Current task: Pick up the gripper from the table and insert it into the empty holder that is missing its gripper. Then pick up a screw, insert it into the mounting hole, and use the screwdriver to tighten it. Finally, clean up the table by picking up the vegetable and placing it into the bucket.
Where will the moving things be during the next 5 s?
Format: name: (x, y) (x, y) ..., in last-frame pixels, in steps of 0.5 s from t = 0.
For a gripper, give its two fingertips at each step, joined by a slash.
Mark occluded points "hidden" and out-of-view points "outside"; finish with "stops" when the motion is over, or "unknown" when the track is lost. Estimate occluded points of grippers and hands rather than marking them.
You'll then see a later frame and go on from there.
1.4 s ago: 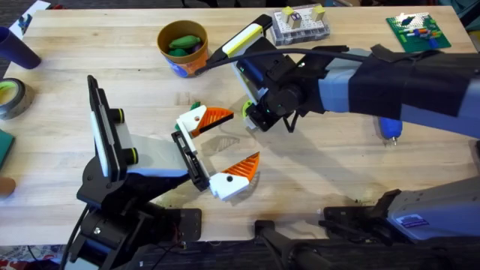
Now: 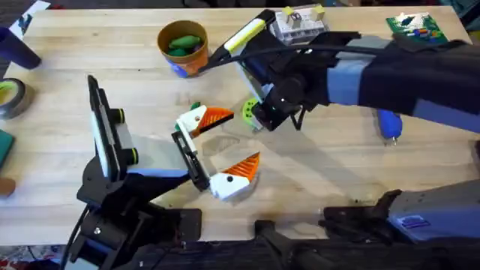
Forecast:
robot's right gripper: (264, 118)/(271, 112) (262, 121)/(269, 115) (262, 122)/(269, 116) (265, 119)/(265, 119) (267, 112)/(267, 112) (258, 77)/(258, 77) (229, 87)/(229, 87) (205, 101)/(205, 101) (200, 111)/(200, 111) (198, 114)/(198, 114) (198, 115)/(198, 115)

